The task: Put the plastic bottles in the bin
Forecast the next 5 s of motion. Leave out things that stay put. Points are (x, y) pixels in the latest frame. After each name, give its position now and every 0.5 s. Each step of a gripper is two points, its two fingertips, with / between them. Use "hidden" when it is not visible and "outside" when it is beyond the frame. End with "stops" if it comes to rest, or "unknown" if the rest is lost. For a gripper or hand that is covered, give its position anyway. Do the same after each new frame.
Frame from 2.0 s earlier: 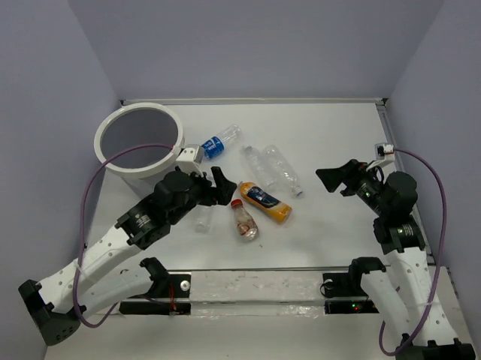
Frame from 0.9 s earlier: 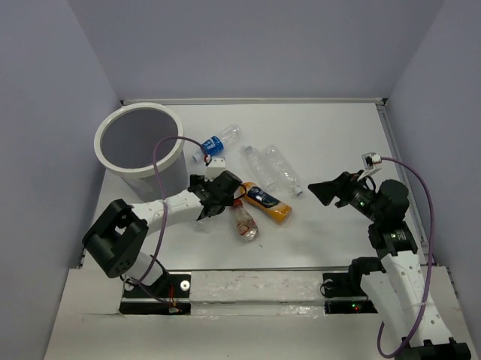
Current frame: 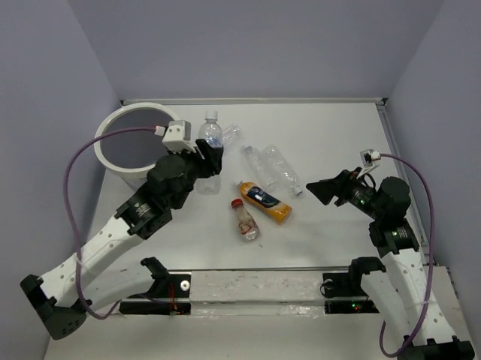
clear plastic bottle: (210, 154) (150, 110) hidden hidden hidden hidden hidden hidden hidden hidden hidden
small red-capped bottle: (246, 220) (246, 220) (246, 220) (245, 220) (233, 211) (181, 124) (137, 117) (140, 164) stops
left gripper: (199, 139)/(222, 148) (145, 94)/(170, 118) (124, 96)/(155, 121) (131, 138)/(162, 140) (131, 161)/(162, 159) (120, 177)/(147, 172) (125, 183)/(151, 175) (133, 174)/(179, 173) (206, 173)/(239, 192) (237, 175)/(257, 197) (244, 173)/(263, 199)
right gripper: (306, 186)/(316, 182) (258, 205)/(271, 194) (243, 223)/(242, 199) (241, 236)/(249, 218) (230, 222)/(244, 210) (177, 139)/(192, 129) (138, 128)/(155, 114) (200, 136)/(224, 119) (281, 161)/(300, 143) (279, 163)/(294, 156) (272, 161)/(290, 157)

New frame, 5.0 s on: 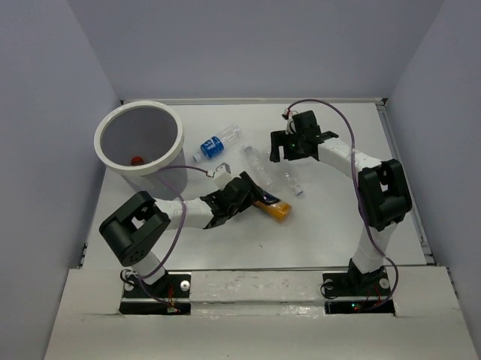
orange bottle with dark label: (265, 201) (262, 202) (252, 202) (143, 118) (115, 122) (140, 146) stops
clear plastic bottle: (283, 170) (287, 172) (295, 167) (279, 169) (250, 167) (197, 114) (155, 107) hidden hidden (125, 155) (125, 155)
left gripper: (244, 173)/(263, 200) (243, 173)/(259, 200) (232, 169)/(249, 197) (107, 110)/(145, 111) (86, 122)/(129, 95) (89, 122)/(120, 114) (104, 140)/(125, 130) (112, 121)/(141, 116) (172, 106)/(208, 107) (225, 101)/(265, 110) (222, 114)/(253, 124)
right gripper: (272, 160)/(289, 157) (271, 164)/(289, 160) (283, 157)/(301, 155) (264, 158)/(284, 150) (231, 159)/(252, 151) (180, 103)/(202, 94) (138, 98)/(159, 89) (168, 125)/(185, 109) (232, 142)/(245, 125) (265, 173)/(278, 149) (268, 172)/(281, 150)

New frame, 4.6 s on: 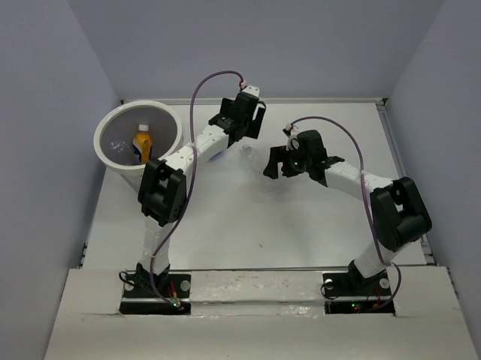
clear bottle with blue label: (220, 146) (221, 146) (221, 146) (208, 138) (163, 113) (142, 120) (145, 147) stops
clear plastic bottle: (259, 169) (266, 164) (274, 160) (277, 156) (270, 158) (236, 149) (181, 128) (148, 114) (144, 119) (155, 128) (155, 128)
left gripper: (223, 103)/(263, 112) (222, 116)/(251, 125) (221, 129)/(240, 139) (204, 128)/(219, 136) (155, 104)/(174, 107) (114, 108)/(146, 96) (92, 131)/(136, 107) (93, 133)/(121, 118) (93, 133)/(119, 119) (94, 133)/(120, 119) (110, 147)/(138, 143)
right gripper: (264, 174)/(277, 150) (268, 172)/(281, 150) (273, 170)/(286, 151) (275, 169)/(289, 151) (269, 172)/(286, 156) (236, 164)/(255, 149) (182, 145)/(201, 130) (148, 130)/(166, 115) (139, 129)/(158, 117) (151, 128)/(169, 119) (221, 148)/(238, 139)

